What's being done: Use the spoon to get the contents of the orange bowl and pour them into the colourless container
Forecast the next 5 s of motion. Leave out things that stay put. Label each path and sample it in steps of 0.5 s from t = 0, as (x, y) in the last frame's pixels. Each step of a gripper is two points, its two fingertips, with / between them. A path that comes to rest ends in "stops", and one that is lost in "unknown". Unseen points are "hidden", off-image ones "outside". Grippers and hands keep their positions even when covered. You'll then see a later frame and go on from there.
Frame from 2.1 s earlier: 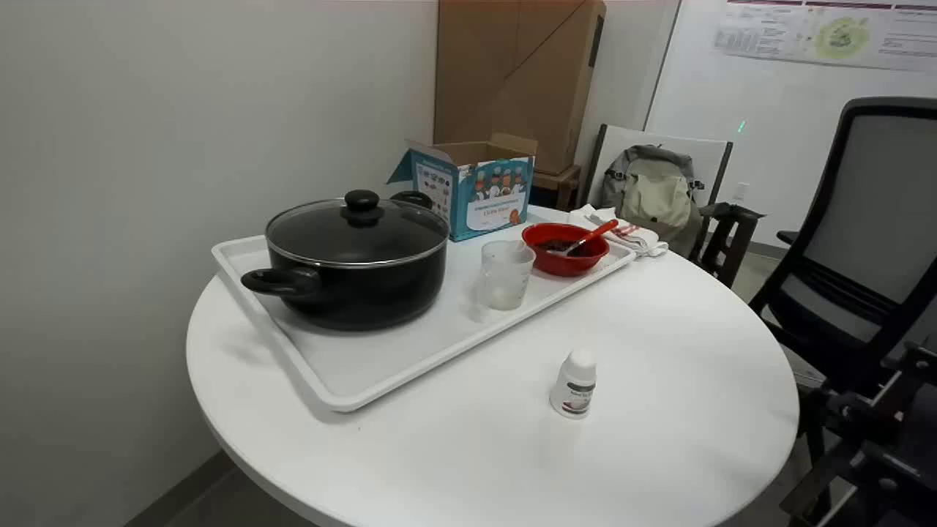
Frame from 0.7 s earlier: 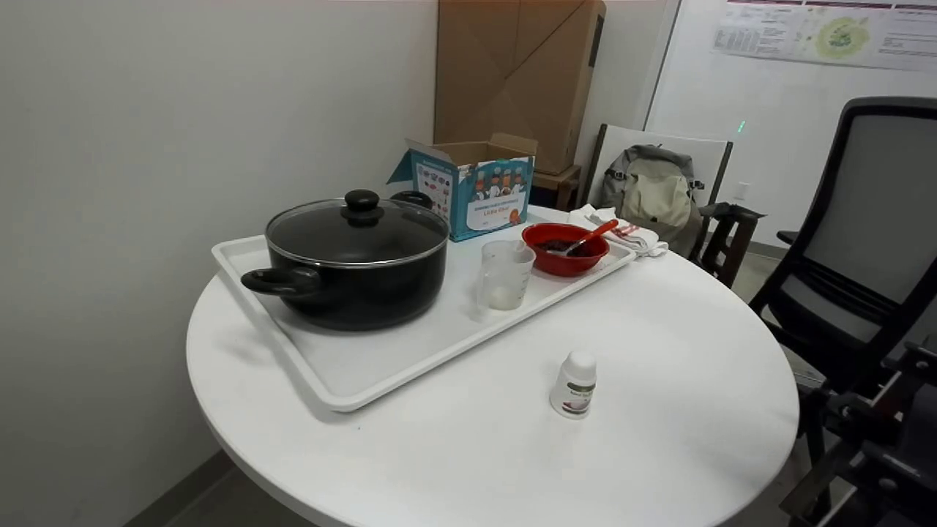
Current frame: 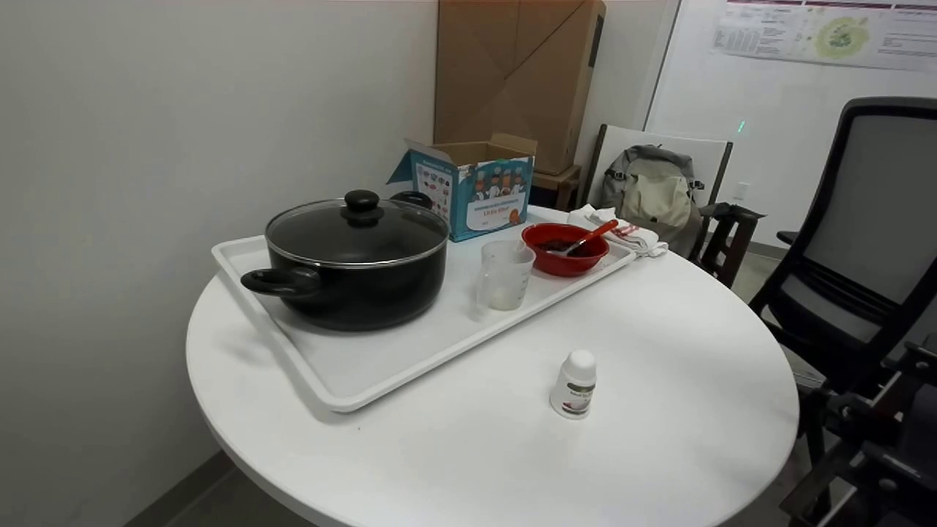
gripper: outside (701, 20)/(726, 35) (686, 80)/(713, 93) (681, 130)/(710, 141) (639, 146)/(666, 158) (617, 152)/(642, 165) (627, 165)/(650, 178) (603, 177)/(625, 193) (600, 194)/(622, 211) (599, 203)/(620, 221) (607, 218)/(620, 228)

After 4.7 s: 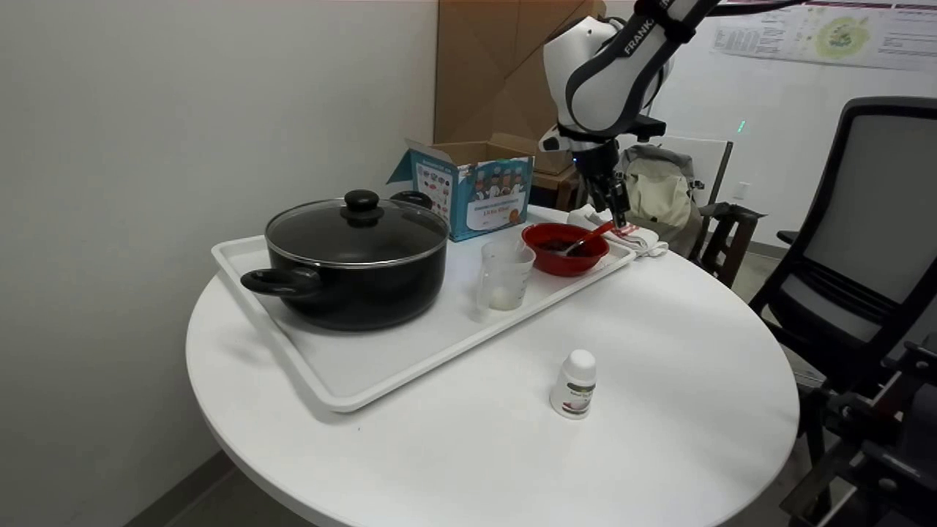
metal spoon with red handle: (583, 240) (579, 241) (568, 234) (568, 218) (584, 204) (597, 195) (596, 195) (597, 200) (596, 211) (599, 222) (601, 224)
gripper: (602, 211)/(621, 227) (610, 220)/(617, 226) (611, 218)/(615, 222) (613, 203)/(618, 207) (613, 162)/(619, 166) (628, 157)/(636, 160) (624, 156)/(632, 161) (621, 156)/(629, 161) (618, 166)/(627, 171) (625, 182)/(633, 187) (633, 183)/(641, 190)

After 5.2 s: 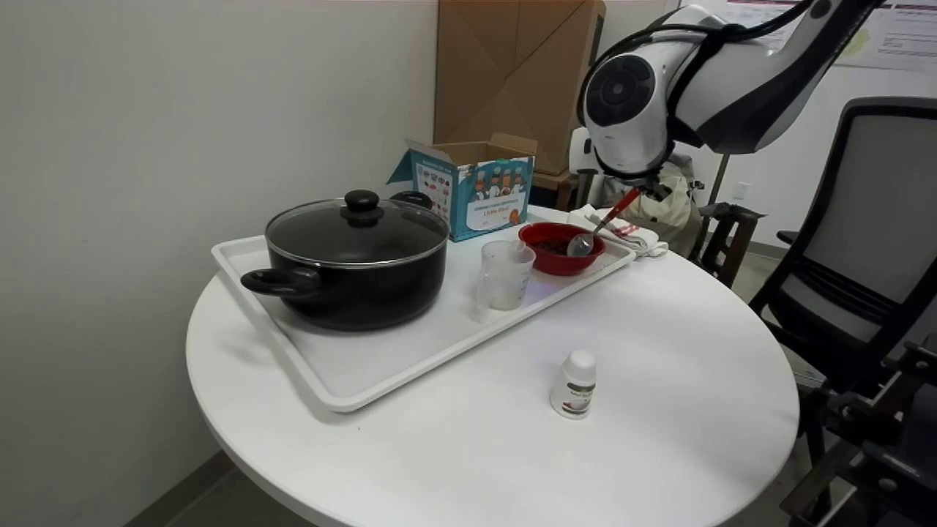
metal spoon with red handle: (602, 224) (591, 214) (585, 211) (586, 217) (592, 230) (601, 244) stops
gripper: (636, 183)/(643, 190) (628, 176)/(634, 183) (623, 173)/(628, 180) (624, 180)/(630, 187) (628, 193)/(634, 200) (642, 211)/(648, 219) (653, 219)/(658, 227) (658, 221)/(663, 228) stops

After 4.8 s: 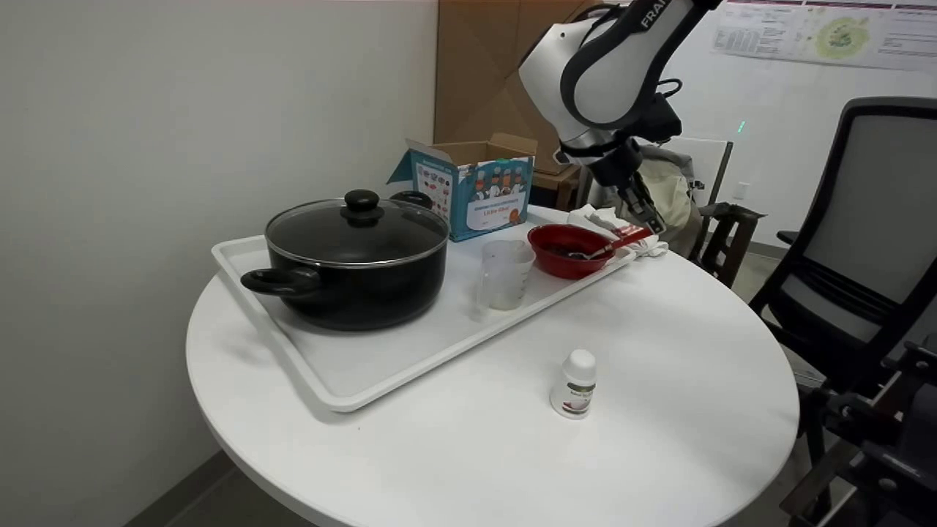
metal spoon with red handle: (603, 249) (599, 249) (599, 244) (595, 236) (589, 231) (584, 230) (575, 214) (565, 196) (557, 183) (564, 194) (570, 205)
portion of dark beans: (567, 253) (562, 253) (562, 252) (561, 244) (555, 239) (549, 236) (537, 220) (525, 203) (515, 191) (521, 204) (527, 217)
gripper: (659, 225)/(661, 231) (654, 227)/(656, 232) (656, 224)/(657, 229) (656, 216)/(656, 221) (651, 214)/(651, 217) (650, 214)/(649, 217) (634, 192)/(633, 195) (626, 169)/(625, 171) (624, 170)/(624, 171) (634, 178)/(635, 180) (643, 184)/(645, 187)

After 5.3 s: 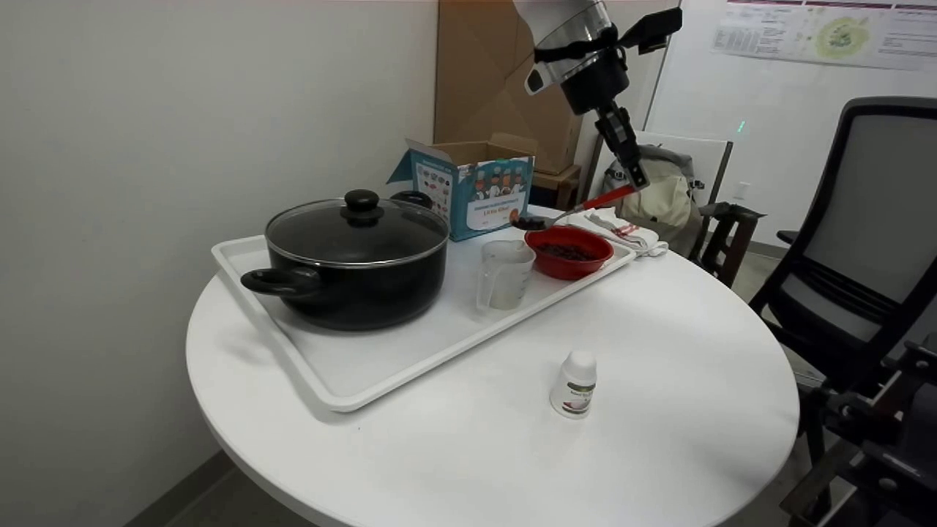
metal spoon with red handle: (574, 211) (574, 216) (574, 217) (573, 219) (568, 221) (560, 216) (557, 209) (556, 204) (554, 198) (555, 193) (558, 179)
portion of dark beans: (530, 224) (530, 231) (531, 234) (530, 238) (524, 242) (514, 251) (506, 284) (505, 290) (505, 295) stops
gripper: (640, 184)/(643, 188) (640, 188)/(643, 192) (639, 187)/(642, 191) (638, 189)/(641, 194) (630, 188)/(633, 194) (624, 182)/(627, 187) (619, 171)/(622, 178) (617, 165)/(620, 171) (612, 160)/(616, 166) (610, 152)/(615, 158) (614, 136)/(618, 143)

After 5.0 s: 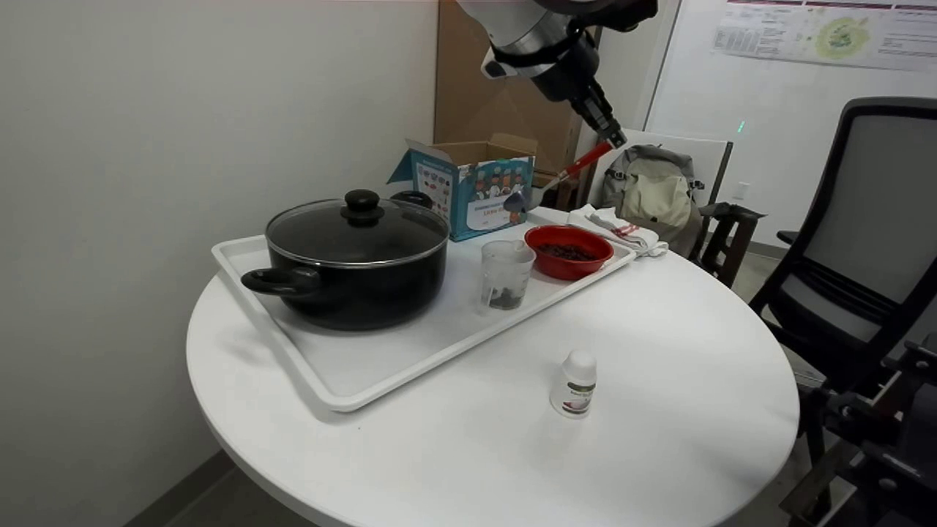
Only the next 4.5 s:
metal spoon with red handle: (558, 179) (562, 177) (577, 171) (603, 177) (617, 196) (600, 205) (592, 213) (598, 229) (594, 242) (593, 246)
gripper: (614, 136)/(618, 143) (617, 134)/(622, 141) (637, 131)/(641, 139) (674, 139)/(676, 146) (683, 162)/(685, 167) (660, 174)/(661, 179) (654, 184)/(654, 189) (659, 200)/(658, 205) (654, 218)/(653, 222) (654, 224)/(653, 228)

